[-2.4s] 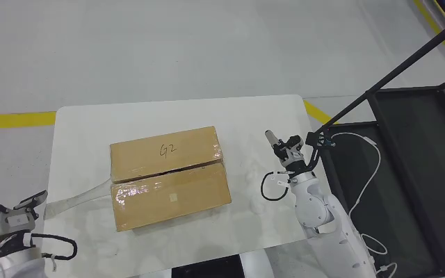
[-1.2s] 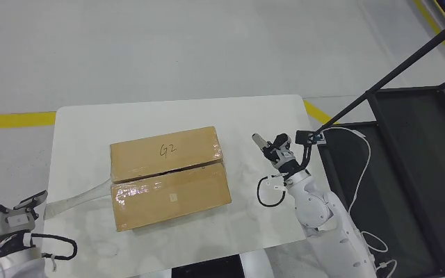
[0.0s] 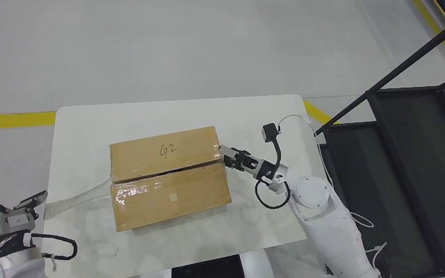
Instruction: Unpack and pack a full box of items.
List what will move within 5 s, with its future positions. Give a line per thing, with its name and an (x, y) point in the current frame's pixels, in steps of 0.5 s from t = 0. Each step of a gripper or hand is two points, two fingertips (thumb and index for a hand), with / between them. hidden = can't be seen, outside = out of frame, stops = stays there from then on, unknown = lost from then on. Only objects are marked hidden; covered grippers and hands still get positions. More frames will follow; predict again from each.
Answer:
brown cardboard box: (170, 179) (170, 179) (169, 179) (166, 178) (164, 177) (164, 178) (165, 182) (166, 187) (167, 191) (168, 196) (168, 196)
robot's right gripper: (220, 147)/(224, 153) (216, 149)/(218, 154) (212, 146)/(213, 150) (207, 139)/(209, 144) (210, 153)/(211, 156) (208, 173)/(210, 171) (209, 197)/(209, 190) (205, 218)/(207, 211) (204, 221)/(205, 220) (203, 199)/(203, 199) (205, 163)/(205, 163)

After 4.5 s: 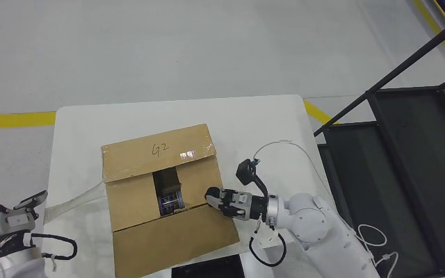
brown cardboard box: (168, 196) (168, 196) (168, 196) (167, 195) (165, 190) (164, 184) (164, 185) (164, 189) (163, 194) (160, 194) (159, 193)
robot's right gripper: (203, 199)/(203, 199) (205, 163)/(205, 163) (200, 157)/(200, 157) (199, 140)/(199, 140) (189, 119)/(189, 119) (186, 100)/(187, 100) (184, 101)/(185, 101) (187, 105)/(188, 105) (192, 116)/(192, 116) (189, 124)/(197, 122) (161, 162)/(194, 142)

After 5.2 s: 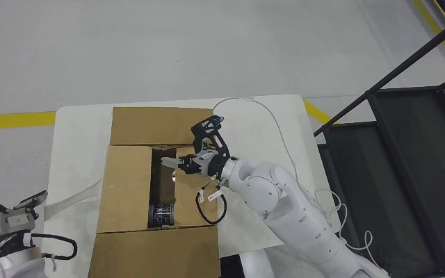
brown cardboard box: (159, 193) (159, 193) (159, 193) (159, 193) (155, 193) (154, 193) (150, 193) (146, 193) stops
robot's left gripper: (34, 189)/outside (26, 190)/outside (3, 212)/outside (0, 229)/outside (3, 232)/outside (3, 232)/outside (3, 232)/outside (3, 232)/outside (2, 225)/outside outside outside
robot's right gripper: (161, 163)/(194, 142) (161, 163)/(194, 142) (130, 197)/(159, 176) (119, 189)/(156, 176) (111, 193)/(129, 188) (97, 197)/(110, 190) (64, 206)/(77, 199) (58, 200)/(58, 200) (58, 195)/(58, 195) (48, 203)/(48, 203) (54, 203)/(54, 202)

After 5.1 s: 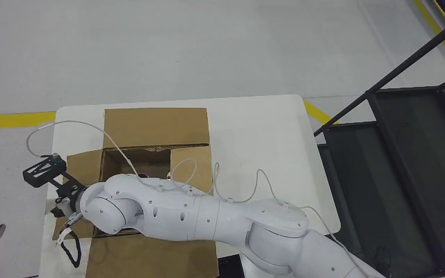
robot's left gripper: outside outside outside outside (83, 185)/(38, 168) (137, 167)/(138, 153) (163, 179)/(182, 178) (162, 179)/(184, 179) (166, 184)/(191, 192) (176, 188)/(198, 194) (185, 188)/(189, 189)
robot's right gripper: (55, 202)/(55, 202) (49, 199)/(50, 198) (84, 161)/(85, 161) (155, 153)/(179, 143) (226, 152)/(224, 136) (262, 152)/(241, 139) (262, 152)/(241, 139) (262, 152)/(241, 139) (261, 150)/(242, 138) (281, 137)/(259, 127) (281, 137)/(259, 127)

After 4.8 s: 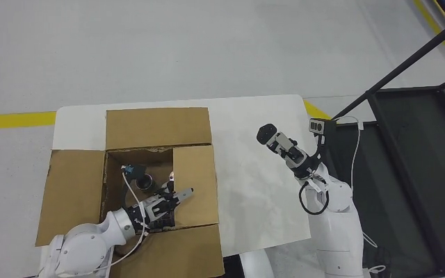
robot's left gripper: (180, 187)/(194, 191) (189, 189)/(190, 189) (197, 178)/(203, 182) (196, 157)/(219, 167) (211, 154)/(230, 152) (221, 152)/(245, 144) (232, 154)/(260, 145) (231, 156)/(264, 148) (228, 160)/(264, 154) (211, 152)/(244, 143) (125, 153)/(146, 142)
robot's right gripper: (281, 137)/(259, 127) (280, 136)/(260, 127) (283, 133)/(264, 124) (303, 126)/(280, 116) (354, 118)/(320, 102) (360, 117)/(325, 102) stops

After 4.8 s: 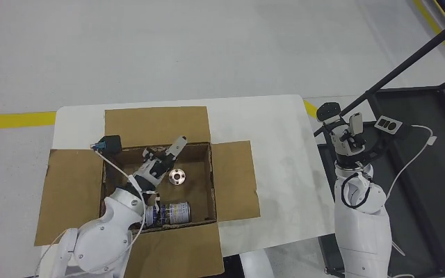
robot's left gripper: (161, 149)/(186, 139) (78, 173)/(89, 157) (60, 186)/(60, 173) outside outside stops
robot's right gripper: (360, 117)/(325, 102) (360, 117)/(325, 102) (360, 117)/(325, 102) (360, 117)/(325, 102) (360, 117)/(325, 102) (347, 119)/(318, 103) (294, 138)/(276, 119) (251, 152)/(248, 134) (218, 171)/(231, 151) (215, 175)/(232, 163) (188, 210)/(202, 169)

